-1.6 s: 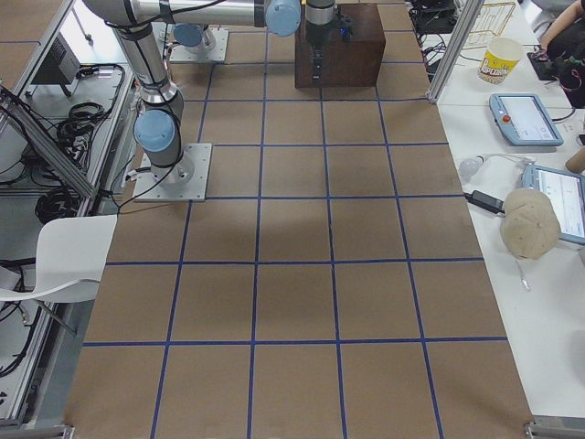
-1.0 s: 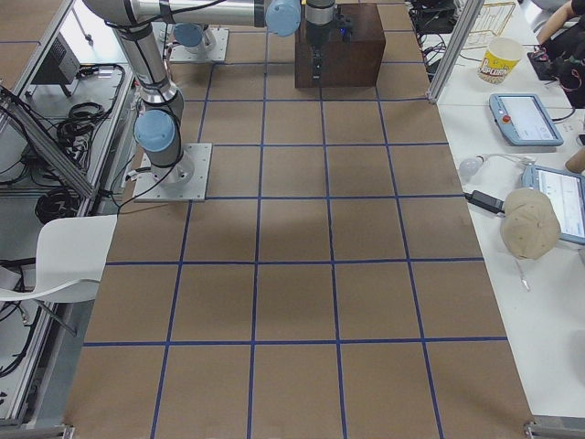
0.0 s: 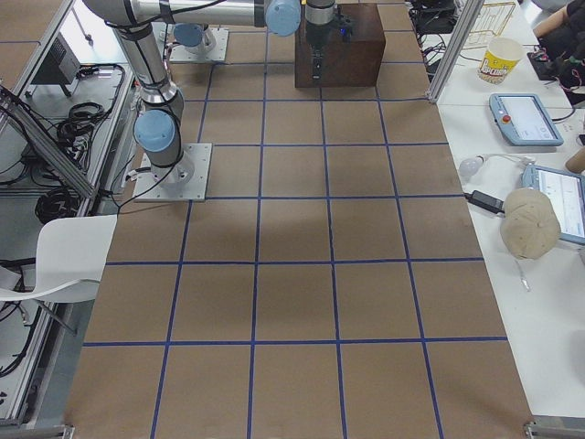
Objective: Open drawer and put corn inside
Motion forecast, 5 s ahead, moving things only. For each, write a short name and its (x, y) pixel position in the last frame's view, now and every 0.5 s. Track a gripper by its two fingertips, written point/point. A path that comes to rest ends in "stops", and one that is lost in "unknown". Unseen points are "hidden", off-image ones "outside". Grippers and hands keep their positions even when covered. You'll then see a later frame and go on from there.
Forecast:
robot's left gripper: outside/(310, 2) outside/(309, 2) outside/(309, 0) outside outside outside (317, 2)/(317, 5) (317, 9)/(317, 12) (320, 14)/(320, 17) (321, 18)/(321, 19) (321, 20)/(322, 22)

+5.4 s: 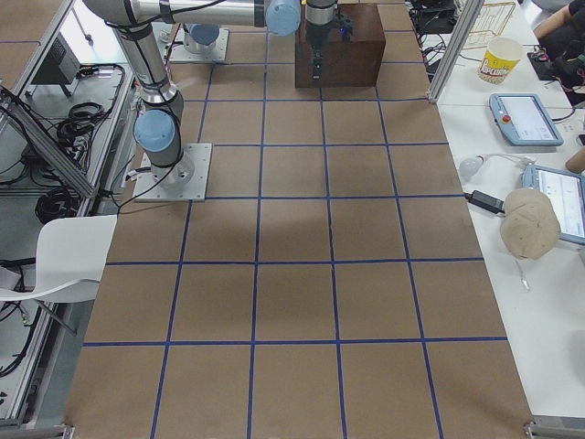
robot's left gripper: (321, 21)/(322, 23) (322, 21)/(323, 22) (322, 19)/(322, 21) (321, 16)/(321, 18) (321, 15)/(320, 17) (322, 11)/(321, 14) (323, 9)/(322, 12) (322, 6)/(321, 10) (321, 4)/(320, 8) outside/(319, 2) outside

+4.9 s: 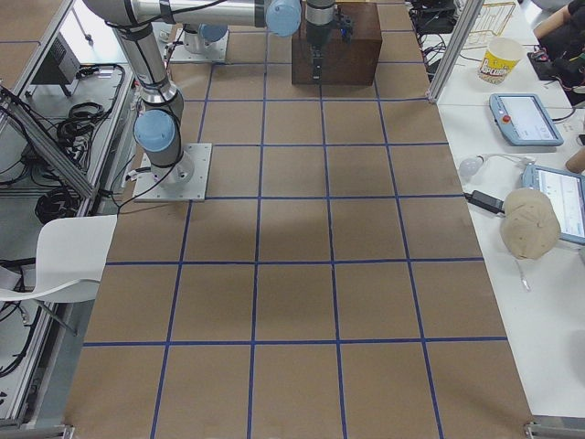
robot's left gripper: outside outside outside outside/(306, 3) (295, 3)/(306, 8) (296, 6)/(306, 12) (298, 9)/(304, 13) (303, 6)/(305, 7) outside outside outside

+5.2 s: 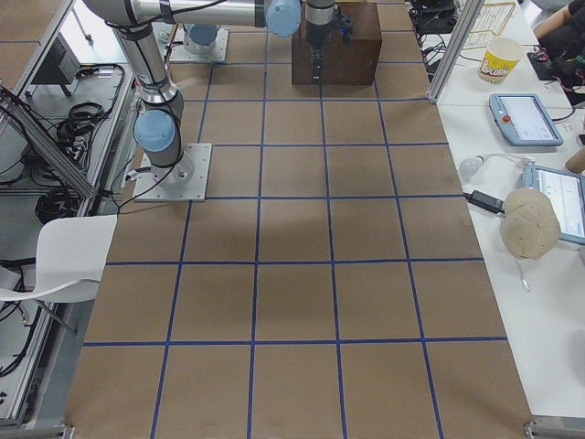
robot's left gripper: outside outside (322, 0)/(322, 2) (321, 9)/(321, 11) (321, 14)/(321, 16) (322, 11)/(322, 17) (324, 0)/(323, 7) outside outside/(317, 2) outside/(305, 6) outside/(304, 6)

